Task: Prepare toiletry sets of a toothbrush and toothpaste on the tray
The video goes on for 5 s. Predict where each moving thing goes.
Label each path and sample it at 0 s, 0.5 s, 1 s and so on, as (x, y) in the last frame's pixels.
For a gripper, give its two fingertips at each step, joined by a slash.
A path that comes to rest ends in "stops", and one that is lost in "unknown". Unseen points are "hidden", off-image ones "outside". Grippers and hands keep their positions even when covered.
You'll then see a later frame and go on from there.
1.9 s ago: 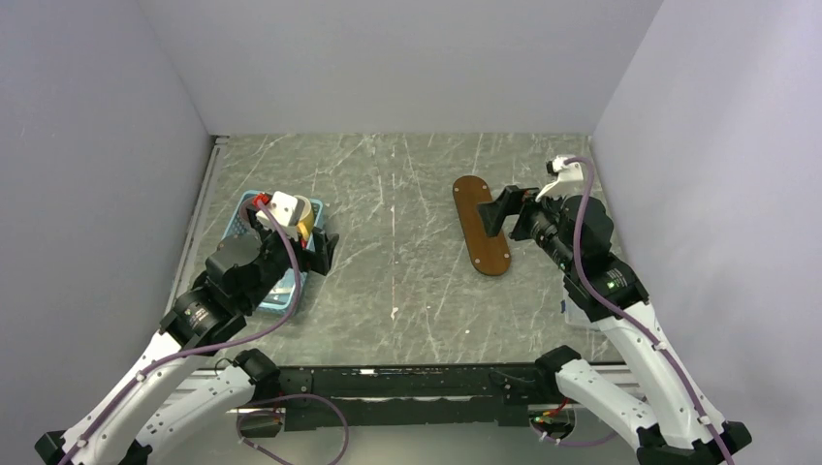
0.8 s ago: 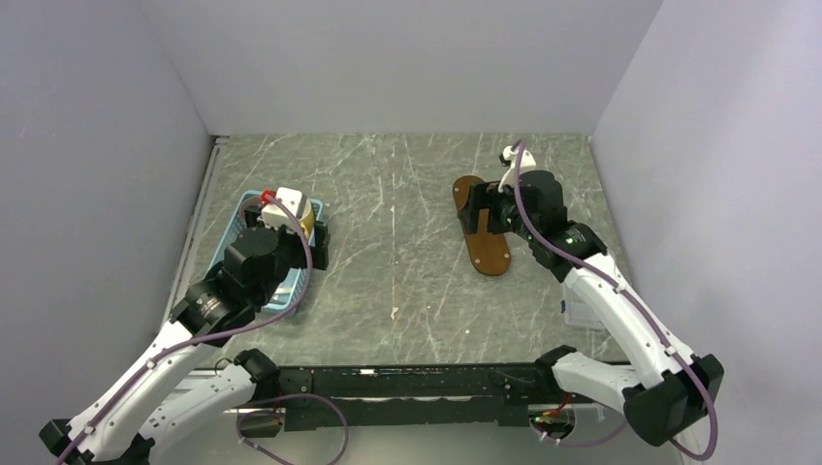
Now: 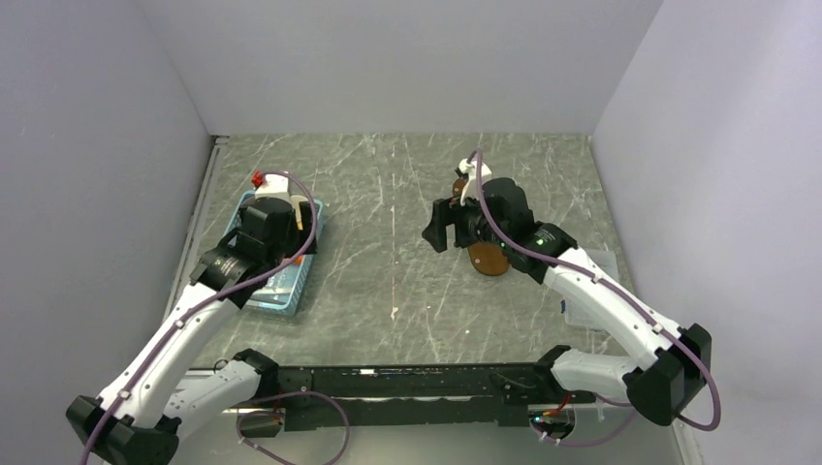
light blue basket with cups and toiletries: (266, 250) (266, 250) (266, 250) (269, 251) (274, 253) (301, 244) (333, 238) (359, 246) (368, 254) stops
robot's left gripper: (274, 234)/(310, 233) (290, 259)/(320, 256) (295, 264)/(323, 261) (305, 262)/(315, 261) (314, 258)/(314, 258) (341, 251)/(341, 251) (369, 251)/(369, 251) (389, 271)/(389, 271) (390, 286)/(390, 286) (391, 280)/(399, 289) (368, 249)/(393, 269)
robot's right gripper: (424, 233)/(453, 222) (435, 247)/(464, 235) (436, 258)/(464, 245) (437, 262)/(463, 249) (437, 265)/(464, 252) (444, 265)/(471, 253) (465, 267)/(496, 262) (473, 266)/(506, 266) (469, 269)/(503, 268) (462, 254)/(497, 252) (440, 219)/(473, 213)

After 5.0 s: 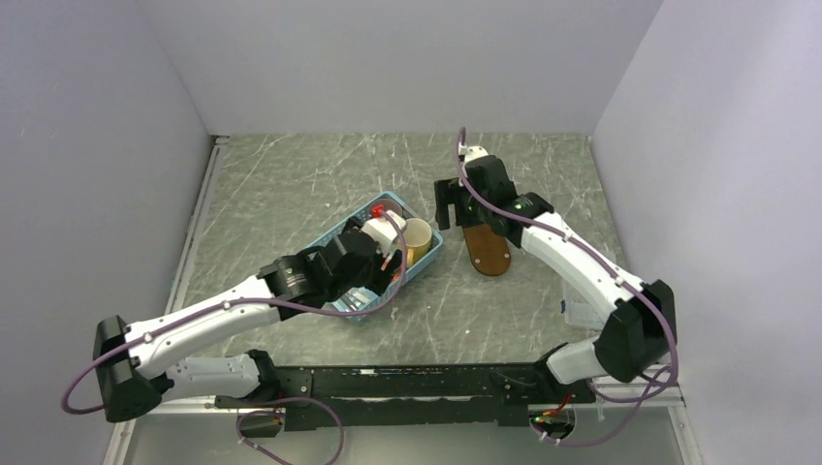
light blue basket with cups and toiletries: (369, 254) (369, 254) (369, 254) (369, 254) (369, 254) (369, 252) (372, 240) (388, 223) (397, 217) stops
robot's left gripper: (363, 246)/(391, 268) (301, 244)/(343, 262) (277, 260)/(318, 275) stops
robot's right gripper: (438, 217)/(470, 210) (419, 213)/(445, 201) (410, 208)/(430, 198) (411, 216)/(426, 208) (410, 219)/(421, 213) (412, 219)/(415, 218) (418, 216)/(420, 215) (443, 208)/(447, 208) (452, 210)/(455, 210) (453, 204)/(463, 205) (465, 176)/(485, 179)

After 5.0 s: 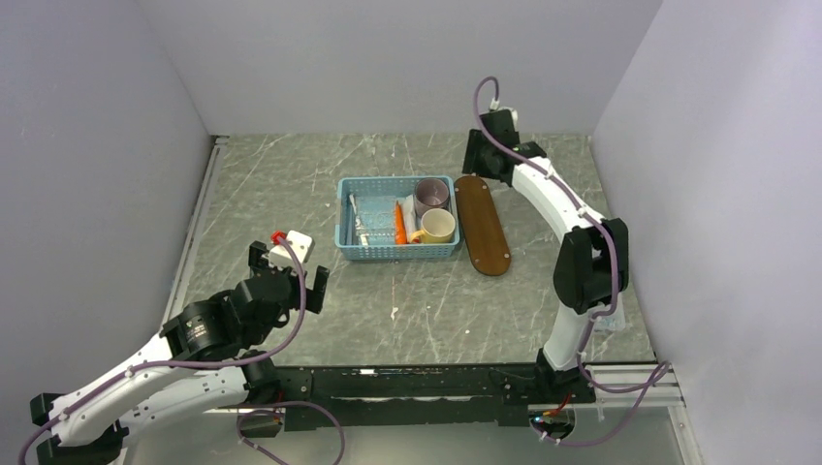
brown oval wooden tray: (482, 225) (482, 225) (482, 225) (482, 225) (487, 237) (493, 262) (493, 274) (486, 282) (469, 292) stops
robot's right gripper: (467, 169)/(489, 173) (462, 163)/(491, 168) (460, 164)/(487, 170) (459, 178)/(486, 182) (461, 189)/(487, 192) (464, 211)/(490, 213) (461, 227)/(488, 229) (463, 243)/(489, 244) (461, 257)/(487, 259) (464, 278)/(492, 284) (467, 299)/(496, 306)

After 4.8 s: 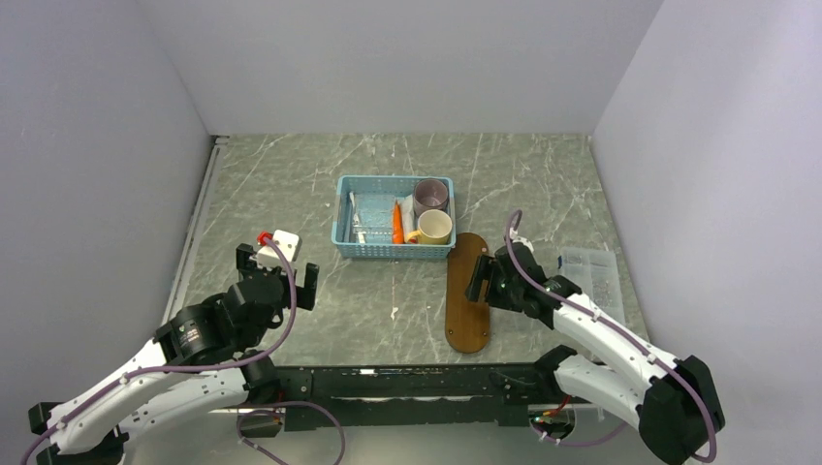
brown oval wooden tray: (467, 293) (467, 293) (459, 292) (452, 283) (446, 275) (444, 275) (444, 275) (444, 275) (444, 275) (437, 280) (431, 289)
robot's right gripper: (467, 292)/(496, 299) (462, 315)/(492, 321) (439, 325)/(470, 328) (393, 308)/(425, 307) (390, 302)/(423, 297) (440, 266)/(476, 265) (477, 243)/(512, 249) (472, 248)/(505, 254) (469, 248)/(501, 256) (461, 252)/(494, 259) (452, 269)/(485, 273)

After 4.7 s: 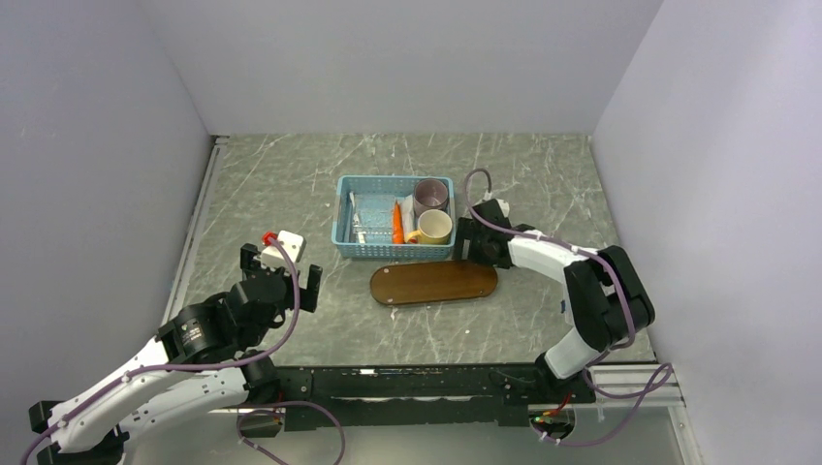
brown oval wooden tray: (434, 283) (429, 293) (423, 303) (417, 311) (411, 319) (410, 320) (410, 320) (410, 320) (408, 320) (405, 320) (400, 318)
robot's left gripper: (275, 262)/(317, 275) (275, 262)/(317, 275) (275, 262)/(317, 276) (275, 262)/(317, 276) (275, 262)/(317, 276) (279, 262)/(321, 273) (306, 291)/(344, 299) (320, 312)/(355, 314) (324, 311)/(357, 310) (328, 313)/(359, 312) (332, 320)/(362, 318)
robot's right gripper: (457, 257)/(490, 262) (445, 273)/(479, 277) (422, 278)/(456, 278) (393, 277)/(427, 274) (378, 290)/(412, 284) (398, 266)/(436, 260) (449, 301)/(487, 300) (453, 322)/(489, 325) (444, 320)/(480, 326) (437, 319)/(471, 324) (431, 317)/(466, 321)

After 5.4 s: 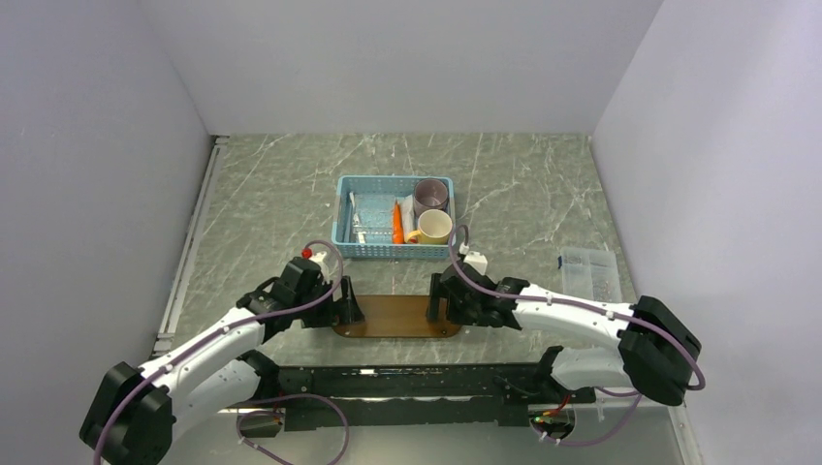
robot's left gripper: (332, 320)/(362, 317) (334, 313)/(364, 310) (336, 307)/(367, 304) (335, 306)/(365, 303) (333, 306)/(364, 302) (325, 296)/(358, 293) (301, 266)/(338, 267) (277, 255)/(317, 263) (275, 268)/(314, 276) stops
robot's right gripper: (428, 313)/(463, 317) (428, 305)/(463, 309) (432, 301)/(466, 305) (430, 299)/(465, 302) (432, 297)/(467, 300) (441, 282)/(478, 282) (436, 248)/(474, 244) (418, 217)/(449, 215) (417, 214)/(438, 215) (413, 212)/(430, 216) (421, 218)/(425, 219)

